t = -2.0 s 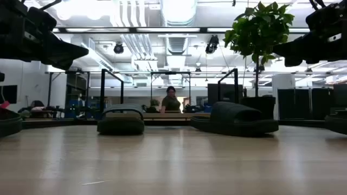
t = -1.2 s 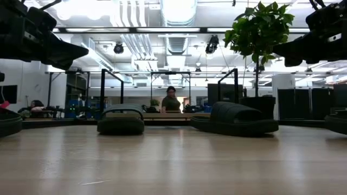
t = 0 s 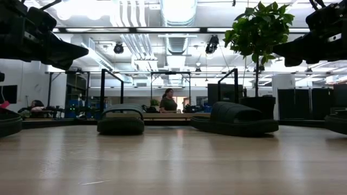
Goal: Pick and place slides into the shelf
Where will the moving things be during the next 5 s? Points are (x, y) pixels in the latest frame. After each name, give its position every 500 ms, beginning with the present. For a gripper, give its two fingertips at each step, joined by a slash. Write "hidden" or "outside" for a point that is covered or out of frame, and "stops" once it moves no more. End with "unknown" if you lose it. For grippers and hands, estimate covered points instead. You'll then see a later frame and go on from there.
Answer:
robot's left gripper: (85, 53)/(85, 53) (85, 53)/(85, 53) (85, 53)/(85, 53) (85, 53)/(85, 53) (85, 53)/(85, 53) (85, 53)/(85, 53) (86, 27)/(86, 27) (92, 20)/(91, 17) (97, 24)/(95, 19) (101, 31)/(99, 26) (101, 33)/(100, 27)
robot's right gripper: (272, 50)/(272, 50) (272, 50)/(272, 50) (272, 50)/(272, 50) (272, 50)/(272, 50) (272, 50)/(272, 50) (271, 46)/(271, 46) (268, 28)/(268, 28) (257, 23)/(253, 26) outside/(252, 3) outside outside

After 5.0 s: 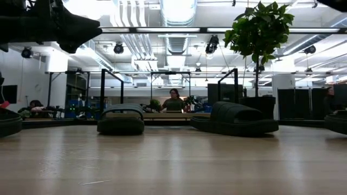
robot's left gripper: (101, 33)/(100, 27) (102, 34)/(100, 29) (104, 38)/(102, 34) stops

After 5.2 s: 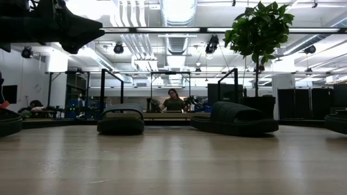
black slide sandal: (337, 122) (337, 122) (337, 122) (336, 123) (332, 125) (330, 125) (330, 126) (330, 126) (329, 124) (329, 120) (325, 111)

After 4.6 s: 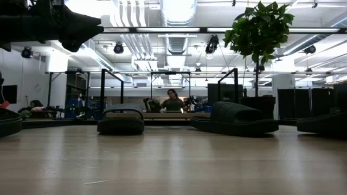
black slide sandal: (329, 119) (324, 109) (315, 94) (291, 67) (247, 30) (224, 27) (216, 29) (210, 36) (200, 54) (200, 71) (205, 85)
black slide sandal: (234, 121) (234, 121) (230, 121) (223, 121) (220, 121) stops
robot's left gripper: (103, 30)/(101, 24) (103, 28)/(100, 23) (102, 27)/(100, 21) (102, 25)/(99, 19) (102, 23)/(98, 16) stops
robot's right gripper: outside outside outside outside outside outside (223, 12)/(223, 12) (201, 16)/(201, 16) (194, 38)/(194, 38) (196, 59)/(196, 59) (201, 68)/(201, 68)

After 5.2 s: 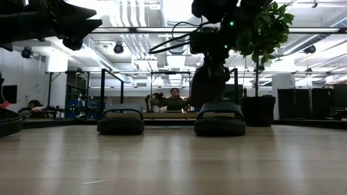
black slide sandal: (209, 90) (215, 97) (217, 101) (217, 105) (216, 107) (215, 110) stops
robot's left gripper: (101, 23)/(97, 16) (101, 24)/(97, 17) (101, 24)/(97, 17) (101, 24)/(97, 17) (102, 25)/(97, 18) (102, 25)/(97, 18) (107, 22)/(102, 14) (125, 33)/(122, 26) (129, 47)/(127, 43) (125, 60)/(123, 57) (112, 83)/(108, 84)
robot's right gripper: (203, 72)/(203, 72) (206, 78)/(206, 78) (210, 82)/(210, 82) (209, 85)/(209, 84) (211, 91)/(210, 86) (213, 83)/(213, 77) (206, 50)/(205, 48) (208, 43)/(208, 40) (216, 41)/(214, 38) (219, 41)/(218, 39) (221, 41)/(219, 38)

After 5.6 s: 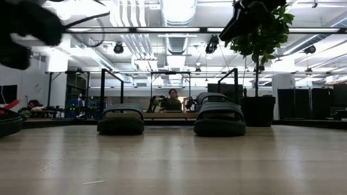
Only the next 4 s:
black slide sandal: (9, 121) (9, 121) (10, 122) (11, 107) (11, 88) (60, 18) (81, 15) (86, 14) (87, 14)
robot's right gripper: (220, 40)/(219, 38) (220, 40)/(219, 38) (220, 40)/(219, 38) (220, 40)/(219, 38) (218, 35)/(217, 34) outside outside outside outside

